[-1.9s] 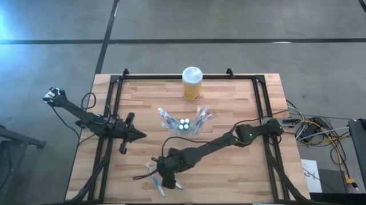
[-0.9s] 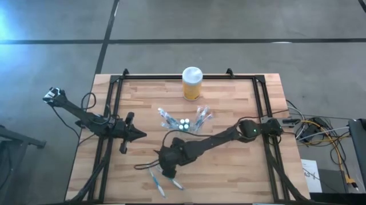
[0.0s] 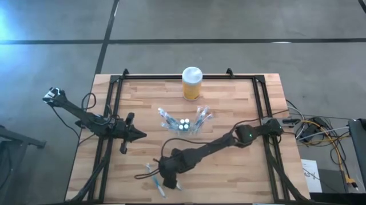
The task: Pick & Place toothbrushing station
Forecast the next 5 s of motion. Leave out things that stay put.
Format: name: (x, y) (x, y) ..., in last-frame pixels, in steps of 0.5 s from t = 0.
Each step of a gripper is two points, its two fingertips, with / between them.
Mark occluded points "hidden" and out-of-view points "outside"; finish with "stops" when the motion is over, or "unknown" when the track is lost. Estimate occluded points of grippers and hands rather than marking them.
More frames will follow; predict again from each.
wrapped blue and white toothbrush: (171, 175) (177, 167) (180, 167) (177, 166) (174, 165) (173, 161) (182, 148) (195, 130) (199, 122) (196, 122) (194, 119)
robot's right gripper: (167, 174)/(169, 167) (177, 169)/(177, 161) (176, 171)/(178, 163) (175, 169)/(178, 162) (176, 163)/(176, 163) (166, 162)/(166, 162) (171, 152)/(171, 152) (195, 122)/(195, 122) (199, 120)/(199, 120) (193, 125)/(193, 125) (193, 128)/(193, 128)

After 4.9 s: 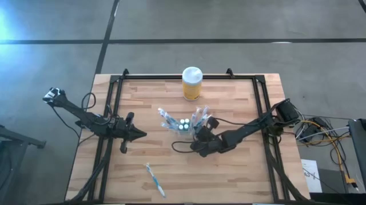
wrapped blue and white toothbrush: (156, 181) (156, 181) (156, 181) (156, 181) (156, 180) (159, 174) (168, 163) (170, 162) (175, 162) (179, 159) (180, 159)
robot's left gripper: (145, 133)/(145, 133) (143, 138)/(143, 139) (142, 136)/(142, 136) (140, 128)/(140, 129) stops
robot's right gripper: (194, 127)/(194, 127) (179, 146)/(181, 141) (163, 165)/(165, 158) (153, 177)/(155, 170) (147, 180)/(150, 173) (156, 171)/(159, 165) (172, 154)/(174, 150) (163, 165)/(163, 163) (170, 176)/(170, 175) (187, 169)/(187, 169) (176, 166)/(176, 165)

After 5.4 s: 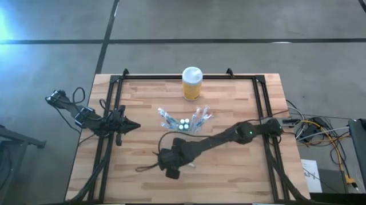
wrapped blue and white toothbrush: (180, 159) (181, 159) (180, 158) (171, 156) (161, 155) (155, 155) (156, 149) (161, 146) (162, 145) (162, 145) (161, 142)
robot's left gripper: (141, 126)/(141, 127) (141, 126)/(141, 127) (141, 127)/(141, 127) (142, 128)/(142, 129) (144, 138)/(144, 139) (147, 140)/(144, 146) (148, 142)/(144, 150) (152, 133)/(150, 142) (160, 136)/(159, 148) (160, 136)/(159, 144) (160, 140)/(160, 141)
robot's right gripper: (171, 163)/(172, 156) (175, 159)/(177, 152) (176, 159)/(177, 156) (168, 159)/(168, 159) (154, 157)/(154, 157) (149, 154)/(149, 154) (151, 149)/(151, 149) (157, 142)/(157, 142) stops

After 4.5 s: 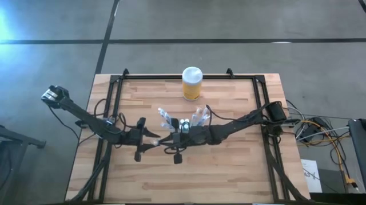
wrapped blue and white toothbrush: (162, 145) (161, 142) (160, 138) (158, 134) (161, 123) (165, 116) (169, 117) stops
robot's left gripper: (160, 136)/(159, 144) (160, 140)/(160, 141) (159, 139)/(159, 140) (157, 131)/(157, 132) (159, 116)/(159, 117) (165, 114)/(165, 115) (170, 119)/(170, 120) (171, 122)/(171, 125) (167, 124)/(167, 130) (154, 128)/(152, 134) (133, 114)/(133, 114)
robot's right gripper: (157, 142)/(157, 142) (157, 143)/(157, 143) (163, 145)/(163, 139) (186, 144)/(186, 141) (194, 144)/(194, 144) (194, 145)/(194, 145) (194, 145)/(194, 145) (193, 146)/(193, 145) (193, 146)/(193, 145) (200, 139)/(200, 138) (222, 122)/(222, 122)

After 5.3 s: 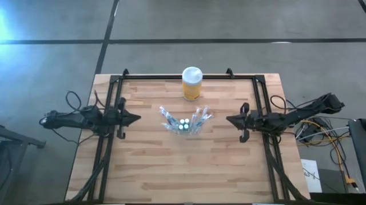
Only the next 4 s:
robot's left gripper: (140, 116)/(140, 116) (143, 122)/(143, 122) stops
robot's right gripper: (226, 118)/(226, 118) (231, 114)/(231, 113) (233, 116)/(233, 116) stops

